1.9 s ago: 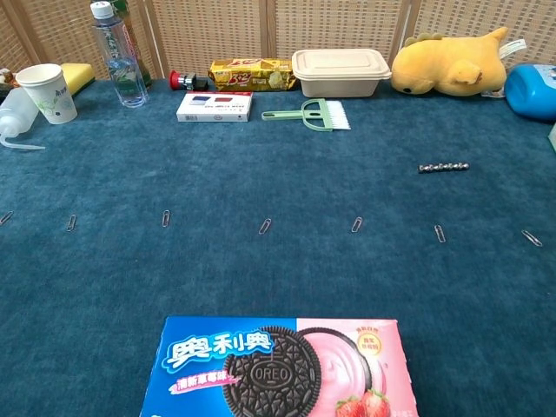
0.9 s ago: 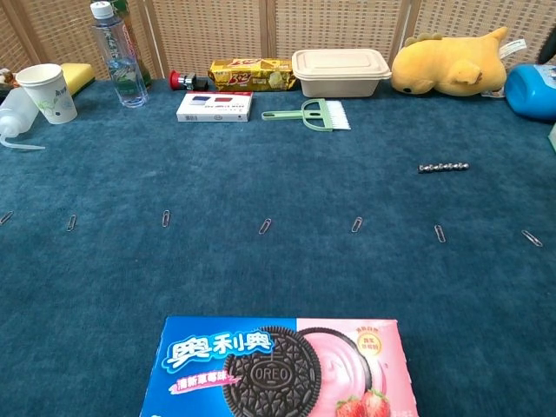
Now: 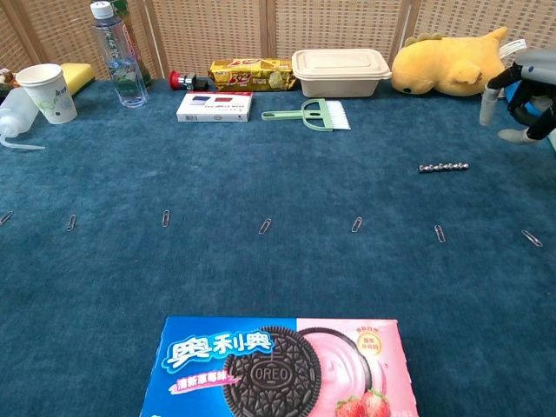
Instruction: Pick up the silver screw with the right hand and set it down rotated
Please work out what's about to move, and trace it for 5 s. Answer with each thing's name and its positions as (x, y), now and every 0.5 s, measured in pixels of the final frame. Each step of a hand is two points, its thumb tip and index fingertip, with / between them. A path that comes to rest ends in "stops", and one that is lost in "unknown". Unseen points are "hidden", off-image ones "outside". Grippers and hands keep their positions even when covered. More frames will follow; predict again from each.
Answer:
silver screw-like beaded magnetic rod: (443, 168) (443, 168) (443, 168) (443, 168) (443, 168) (443, 168) (443, 168) (439, 169) (433, 164) (421, 137) (386, 144)
right robot hand: (500, 134)/(484, 123) (482, 151)/(475, 146) (469, 158)/(463, 153) (464, 164)/(460, 159) (463, 167)/(459, 161) (463, 169)/(460, 163) (463, 170)/(460, 163) (459, 167)/(457, 161) (453, 157)/(451, 152) (441, 120)/(437, 115) (407, 123)/(402, 118)

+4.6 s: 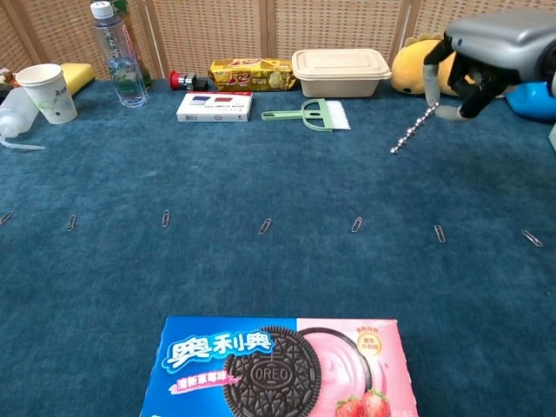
silver screw-like beaded magnetic rod: (415, 128) (379, 148) (351, 175) (347, 193) (354, 198) (362, 199) (372, 169) (404, 128) (423, 129) (434, 141) (432, 143)
silver paper clip: (357, 224) (357, 224) (357, 224) (357, 224) (357, 224) (360, 224) (363, 196) (390, 154) (419, 153) (440, 161) (440, 158)
right robot hand: (436, 110)/(433, 105) (400, 126)/(395, 121) (368, 153)/(362, 147) (360, 172)/(355, 167) (366, 178)/(361, 172) (374, 178)/(369, 174) (386, 150)/(381, 145) (420, 109)/(416, 104) (441, 106)/(431, 94) (453, 110)/(436, 88) (440, 104)/(418, 70)

